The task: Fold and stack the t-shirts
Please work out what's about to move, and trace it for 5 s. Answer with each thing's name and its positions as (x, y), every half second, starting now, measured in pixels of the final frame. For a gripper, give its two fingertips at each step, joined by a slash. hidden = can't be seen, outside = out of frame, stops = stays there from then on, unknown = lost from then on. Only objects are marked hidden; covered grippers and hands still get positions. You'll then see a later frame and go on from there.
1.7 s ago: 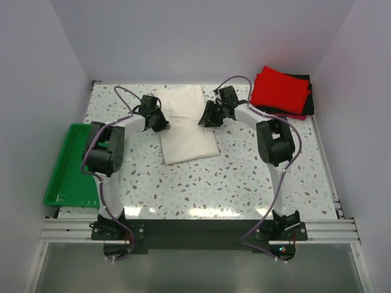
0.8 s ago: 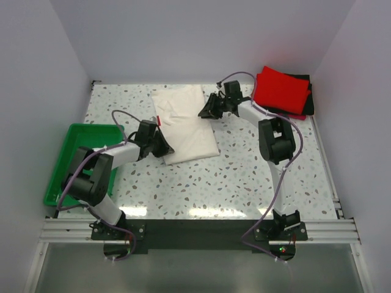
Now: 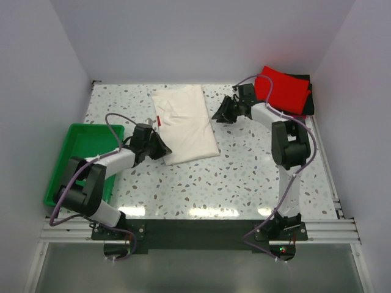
white t-shirt with red Coca-Cola print: (186, 125) (186, 125) (186, 125) (186, 125) (186, 125) (191, 137) (198, 152) (201, 153) (202, 149) (202, 143) (202, 133)
robot's left gripper: (170, 152)/(170, 151) (168, 156)/(170, 155) (164, 164)/(168, 162) (165, 165)/(171, 161) (168, 163)/(168, 163) (166, 172)/(166, 172) (169, 192)/(169, 192) (169, 184)/(169, 184) (167, 177)/(167, 177) (174, 146)/(174, 146) (174, 110)/(174, 110)
robot's right gripper: (212, 118)/(216, 121) (206, 150)/(210, 151) (213, 157)/(220, 159) (216, 149)/(223, 152) (215, 149)/(218, 150) (221, 164)/(221, 164) (229, 181)/(229, 181) (232, 184)/(232, 184) (234, 182)/(234, 182) (231, 148)/(231, 148) (228, 113)/(228, 113)

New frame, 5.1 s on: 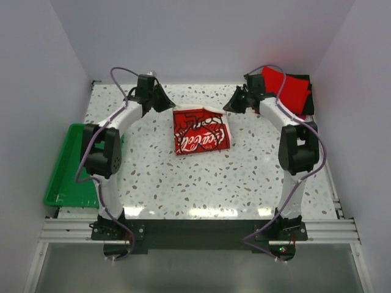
white t-shirt with red Coca-Cola print: (202, 129) (201, 129) (201, 129) (203, 132) (203, 146) (204, 150) (206, 150) (206, 150) (205, 149) (203, 147) (204, 138)
robot's left gripper: (174, 105)/(174, 105) (168, 102)/(174, 98) (182, 112)/(182, 112) (183, 129)/(183, 129) (182, 145)/(182, 145) (179, 143)/(179, 143) (178, 163)/(178, 163) (178, 160)/(178, 160) (181, 147)/(181, 147) (177, 147)/(178, 147) (170, 146)/(171, 146)
robot's right gripper: (225, 109)/(225, 109) (224, 104)/(232, 109) (215, 114)/(220, 117) (219, 136)/(223, 138) (218, 153)/(222, 155) (217, 140)/(222, 142) (221, 135)/(225, 138) (225, 128)/(233, 134) (229, 152)/(241, 158) (220, 151)/(231, 156) (224, 138)/(225, 138)

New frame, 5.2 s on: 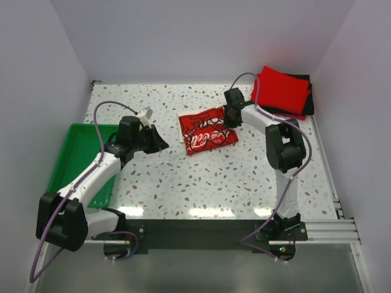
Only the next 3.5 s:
white t-shirt with red Coca-Cola print: (207, 130) (232, 103) (253, 92) (263, 88) (276, 84) (283, 85) (285, 88) (287, 91)
robot's right gripper: (228, 126)/(228, 126) (250, 92)/(250, 92) (271, 80)/(271, 79) (282, 74)/(283, 74) (303, 70)/(303, 70) (297, 71)/(316, 72) (282, 75)/(304, 78) (236, 124)/(256, 126)

